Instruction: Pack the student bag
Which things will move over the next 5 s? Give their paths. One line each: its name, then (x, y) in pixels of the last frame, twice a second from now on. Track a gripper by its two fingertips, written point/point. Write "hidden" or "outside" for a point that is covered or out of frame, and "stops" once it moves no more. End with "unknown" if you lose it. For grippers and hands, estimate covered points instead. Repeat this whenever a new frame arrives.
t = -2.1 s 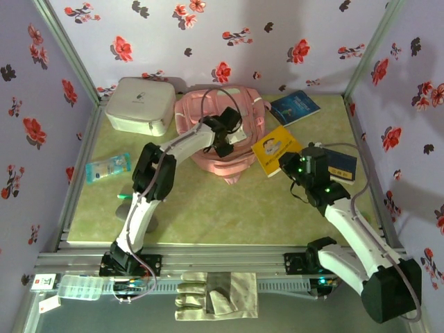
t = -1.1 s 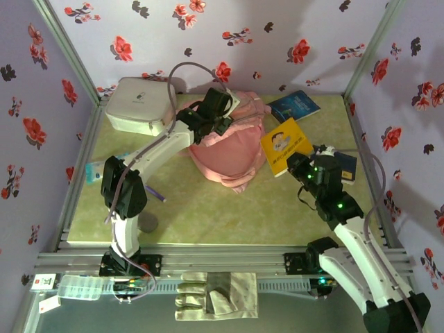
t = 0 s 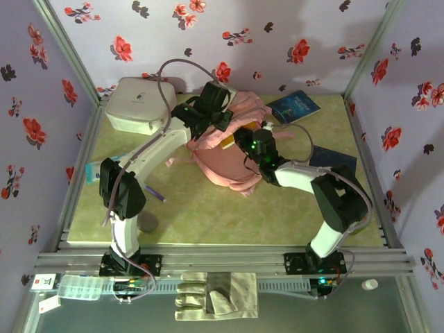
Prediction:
pink backpack: (225, 140) (223, 139) (220, 140) (218, 143) (216, 148) (214, 152) stops
yellow book: (234, 129) (229, 127) (225, 131) hidden hidden hidden hidden hidden hidden hidden hidden
robot's left gripper: (222, 113)/(223, 113) (215, 108)/(216, 109) (211, 112)/(212, 112) (203, 135)/(204, 135) (187, 141)/(208, 146) (179, 141)/(202, 145) stops
robot's right gripper: (237, 131)/(239, 132) (229, 127)/(232, 131) (234, 129)/(238, 138) (265, 141)/(275, 153) (288, 122)/(301, 134) (285, 119)/(292, 128) (285, 122)/(287, 126) (288, 126)/(289, 126) (299, 129)/(305, 134) (291, 125)/(300, 132) (292, 132)/(301, 137)

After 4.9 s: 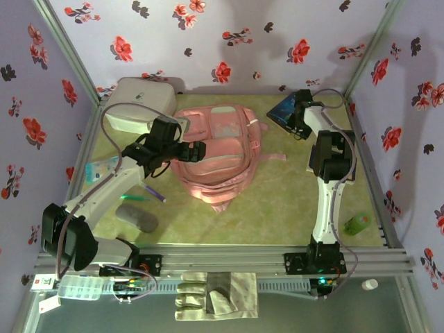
blue Little Prince book: (292, 112) (293, 121) (293, 121) (293, 125) (292, 146) (288, 173) (287, 190) stops
robot's left gripper: (177, 144)/(201, 147) (177, 144)/(201, 147) (178, 144)/(202, 148) (178, 144)/(202, 148) (186, 144)/(209, 147) (216, 146)/(239, 152) (252, 162)/(271, 167) (266, 174)/(278, 175) (266, 180)/(276, 180) stops
robot's right gripper: (291, 131)/(300, 136) (299, 140)/(309, 145) (286, 121)/(297, 126) (281, 128)/(293, 131) (283, 152)/(295, 155) (279, 183)/(291, 187) (291, 184)/(303, 191) (301, 187)/(308, 192) (300, 186)/(306, 191) stops

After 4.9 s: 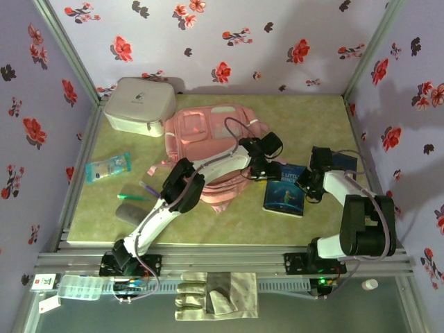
blue Little Prince book: (285, 189) (287, 184) (276, 174) (253, 150) (225, 131) (218, 112) (217, 109) (219, 111) (243, 125) (265, 133) (267, 140)
robot's left gripper: (267, 181)/(277, 180) (279, 170)/(287, 169) (276, 176)/(279, 176) (253, 151)/(255, 151) (210, 128)/(211, 127) (208, 109)/(209, 108) (208, 108)/(209, 107) (205, 112)/(207, 109) (183, 134)/(202, 127) (199, 143)/(221, 155) (205, 161)/(218, 176)
robot's right gripper: (299, 185)/(304, 190) (296, 183)/(301, 188) (294, 182)/(299, 188) (291, 163)/(300, 176) (262, 140)/(268, 156) (238, 131)/(237, 147) (233, 123)/(229, 133) (235, 126)/(234, 128) (256, 135)/(257, 136) (274, 140)/(276, 142) (278, 142)/(280, 143)

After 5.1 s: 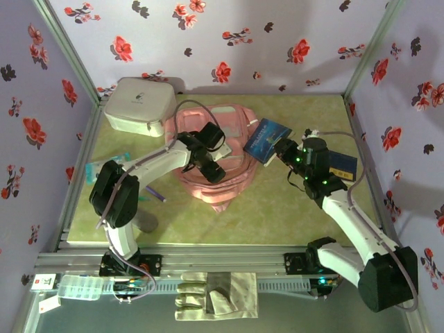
pink backpack: (214, 152) (214, 152) (214, 152) (214, 152) (215, 150) (218, 145) (221, 144) stops
blue Little Prince book: (268, 142) (267, 145) (269, 148) (275, 139) (286, 136) (297, 140) (279, 143) (256, 145) (240, 140) (231, 136) (227, 132)
robot's left gripper: (205, 160)/(218, 176) (205, 159)/(218, 174) (204, 159)/(216, 174) (209, 163)/(217, 177) (216, 165)/(217, 167) (220, 133)/(221, 134) (223, 116)/(223, 116) (224, 113)/(224, 113) (224, 114)/(224, 114) (222, 112)/(222, 113) (220, 112)/(220, 112)
robot's right gripper: (277, 142)/(279, 144) (273, 144)/(277, 149) (278, 153)/(279, 154) (283, 144)/(284, 145) (291, 143)/(292, 144) (304, 151)/(306, 152) (287, 152)/(288, 153) (260, 152)/(261, 153) (249, 154)/(250, 155) (235, 137)/(236, 139) (226, 131)/(230, 139)

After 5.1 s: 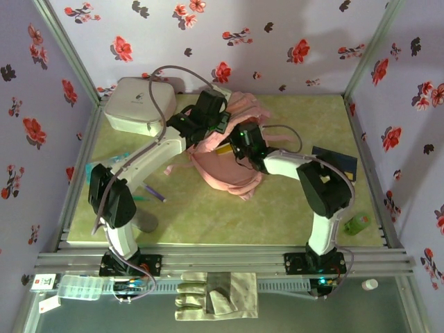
navy book with yellow label: (332, 164) (332, 164) (332, 164) (331, 164) (328, 163) (298, 176) (292, 184) stops
robot's left gripper: (219, 112)/(219, 112) (206, 121)/(210, 123) (188, 136)/(213, 142) (181, 138)/(206, 142) (183, 140)/(207, 144) (194, 137)/(217, 141) (222, 140)/(244, 146) (260, 159)/(278, 168) (268, 175)/(279, 181) (268, 177)/(278, 183) (270, 178)/(277, 184)
robot's right gripper: (227, 132)/(232, 142) (259, 145)/(272, 158) (302, 141)/(317, 158) (304, 140)/(319, 154) (300, 144)/(313, 156) (272, 168)/(285, 180) (277, 166)/(292, 179) (299, 175)/(311, 185) (299, 181)/(310, 190) (296, 184)/(306, 192) (298, 178)/(306, 185)

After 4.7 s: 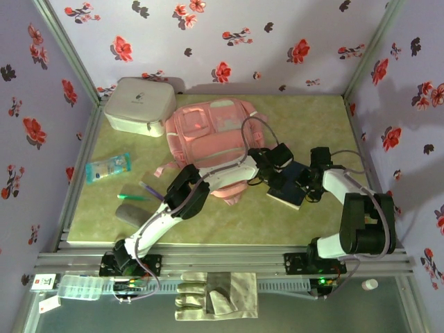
navy book with yellow label: (291, 185) (291, 183) (291, 182) (285, 163) (268, 144) (250, 140) (246, 142) (236, 131) (225, 120) (219, 115) (216, 115)
robot's left gripper: (270, 178)/(278, 184) (270, 178)/(277, 183) (269, 176)/(277, 182) (254, 138)/(271, 145) (228, 146)/(245, 141) (236, 143)/(249, 133) (239, 139)/(243, 135) (225, 129)/(227, 128) (215, 118)/(216, 117) (214, 115)/(215, 113) (212, 115)/(213, 114)
robot's right gripper: (297, 184)/(306, 192) (299, 179)/(304, 184) (303, 179)/(305, 180) (304, 168)/(306, 170) (281, 140)/(282, 142) (262, 135)/(263, 137) (261, 138)/(263, 140) (263, 137)/(271, 150) (247, 129)/(249, 146) (228, 128)/(227, 145) (229, 123)/(226, 133)

